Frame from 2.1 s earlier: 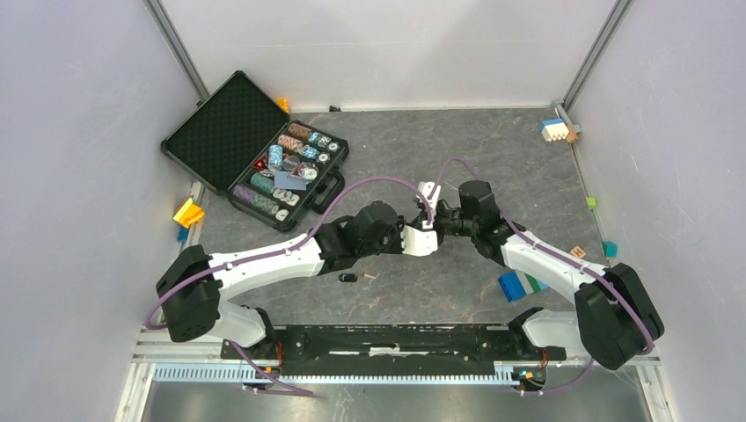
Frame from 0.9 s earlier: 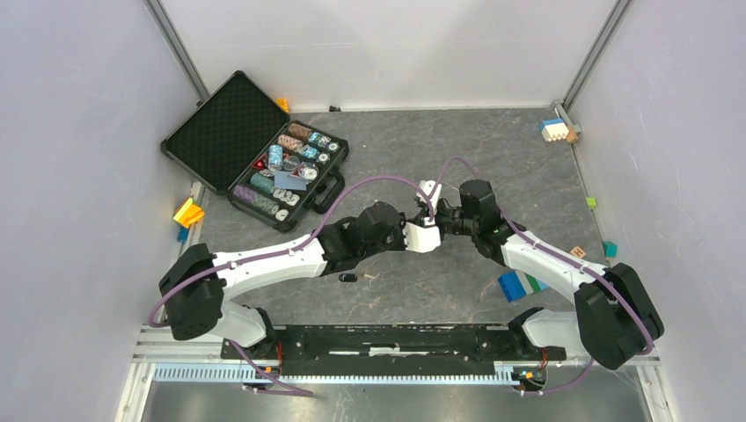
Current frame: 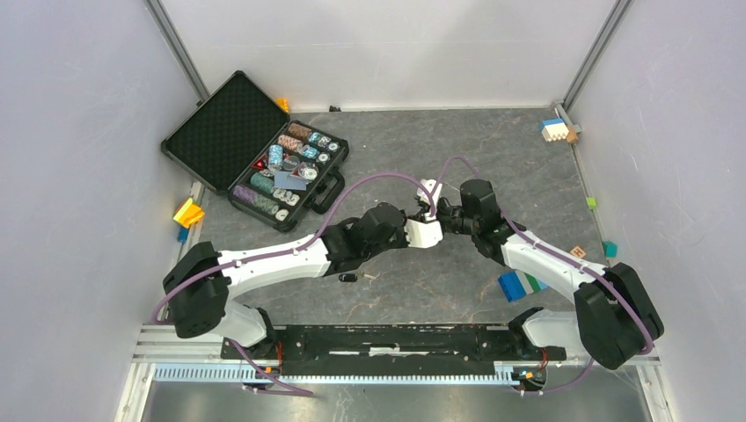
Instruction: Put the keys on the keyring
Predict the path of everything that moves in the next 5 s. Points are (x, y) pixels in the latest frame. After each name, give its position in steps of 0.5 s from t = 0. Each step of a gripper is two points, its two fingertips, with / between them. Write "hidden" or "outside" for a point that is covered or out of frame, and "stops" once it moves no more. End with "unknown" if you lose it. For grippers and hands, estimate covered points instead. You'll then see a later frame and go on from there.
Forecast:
robot's left gripper: (400, 219)/(400, 219) (399, 216)/(399, 216) (399, 213)/(399, 213) (399, 211)/(399, 211) (394, 209)/(394, 209) (389, 209)/(389, 209) (368, 224)/(368, 224) (377, 250)/(377, 250) (378, 256)/(378, 256) (377, 248)/(375, 260) (382, 244)/(378, 256)

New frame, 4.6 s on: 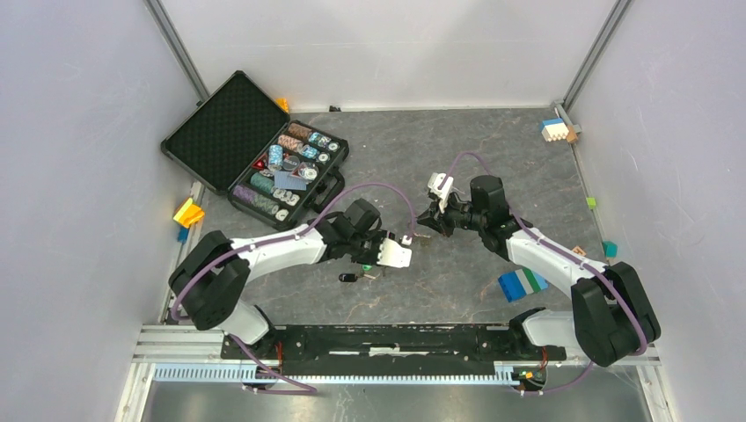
key with green tag: (371, 269) (373, 266) (373, 267) (374, 266) (376, 265) (376, 265) (377, 265) (377, 264) (377, 263) (386, 256) (398, 246)
robot's left gripper: (379, 245)/(377, 257) (383, 245)/(378, 256) (382, 252)/(377, 262) (381, 255)/(379, 259) (381, 256)/(381, 256) (383, 255)/(381, 258) (384, 256)/(382, 259) (385, 255)/(384, 257) (385, 256)/(384, 258) (385, 257)/(385, 257) (391, 235)/(391, 235)

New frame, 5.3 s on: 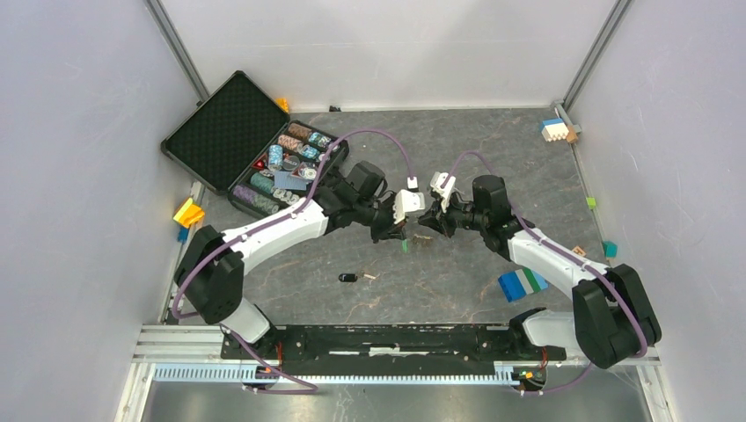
robot's left gripper: (406, 237)/(406, 237) (412, 229)/(412, 229) (402, 224)/(402, 224) (410, 227)/(410, 227) stops

